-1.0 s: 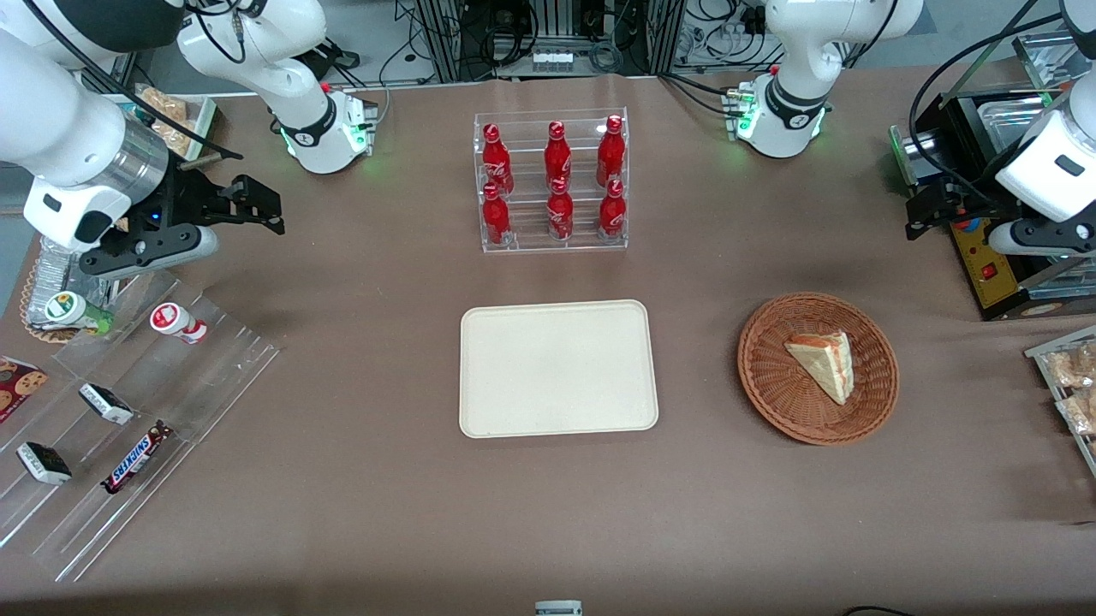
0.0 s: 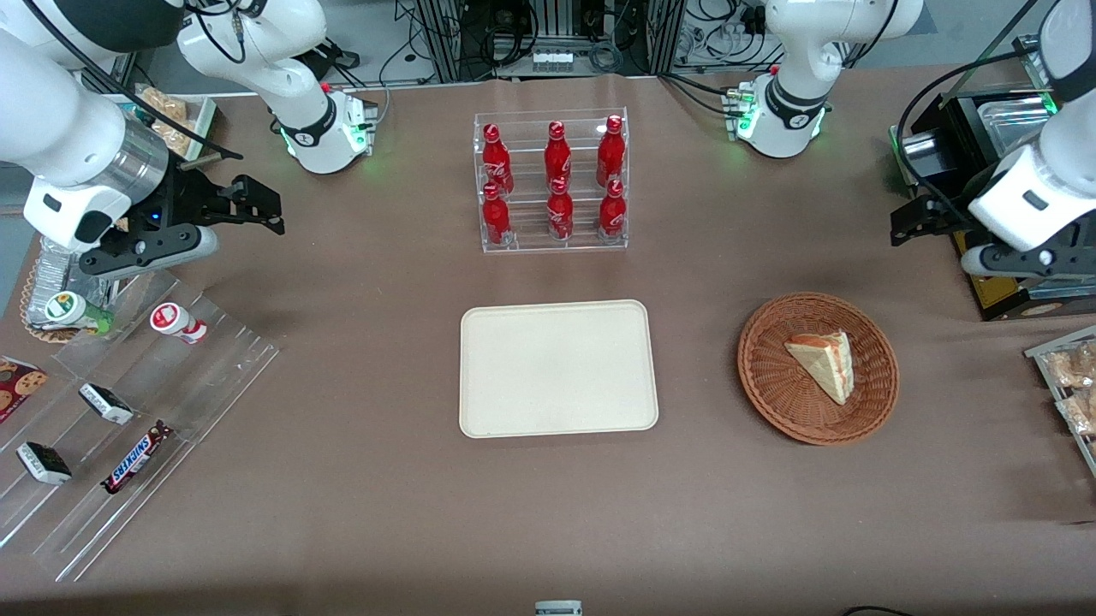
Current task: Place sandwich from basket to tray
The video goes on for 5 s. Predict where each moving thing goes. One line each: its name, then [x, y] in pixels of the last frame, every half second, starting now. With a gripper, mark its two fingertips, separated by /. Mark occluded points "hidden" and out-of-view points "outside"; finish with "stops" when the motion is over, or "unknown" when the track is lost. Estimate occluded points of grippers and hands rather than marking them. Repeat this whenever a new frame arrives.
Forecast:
triangular sandwich: [825, 363] [825, 363] [825, 363] [826, 367] [827, 376] [750, 371] [606, 375] [581, 374] [565, 374] [550, 373] [550, 373]
gripper: [894, 241]/[962, 243] [849, 301]/[907, 302] [825, 343]/[870, 326] [819, 363]/[848, 332] [825, 368]/[835, 355] [743, 358]/[750, 353] [605, 350]/[612, 348] [556, 355]/[563, 353] [535, 360]/[562, 355] [546, 321]/[602, 309] [683, 330]/[742, 317]

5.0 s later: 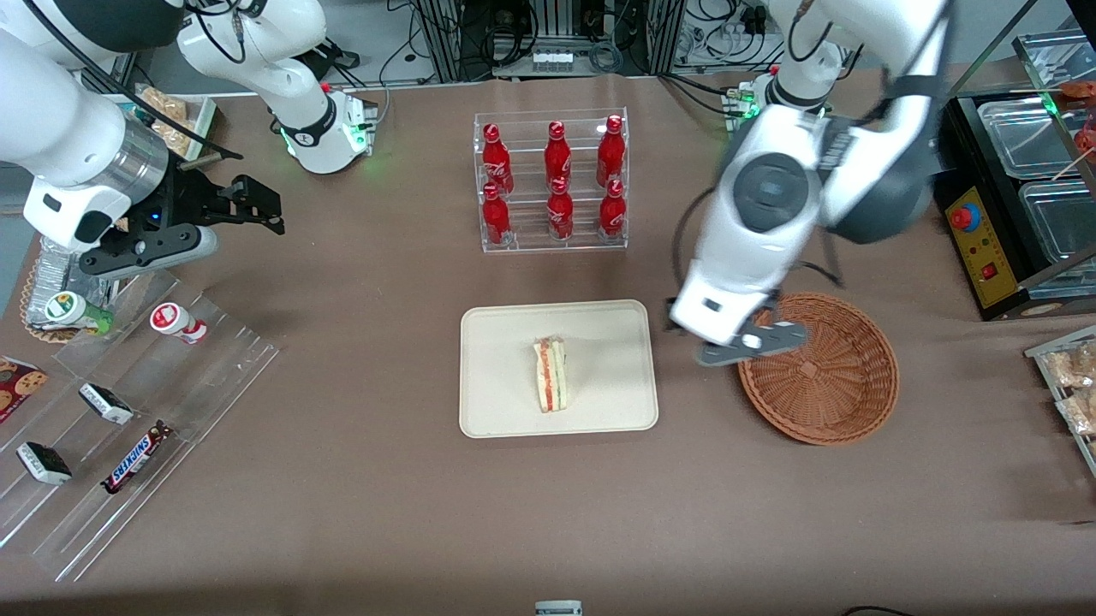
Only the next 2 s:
gripper: [683, 330]/[742, 317] [839, 310]/[905, 306] [905, 248]/[978, 248] [903, 234]/[977, 240] unknown

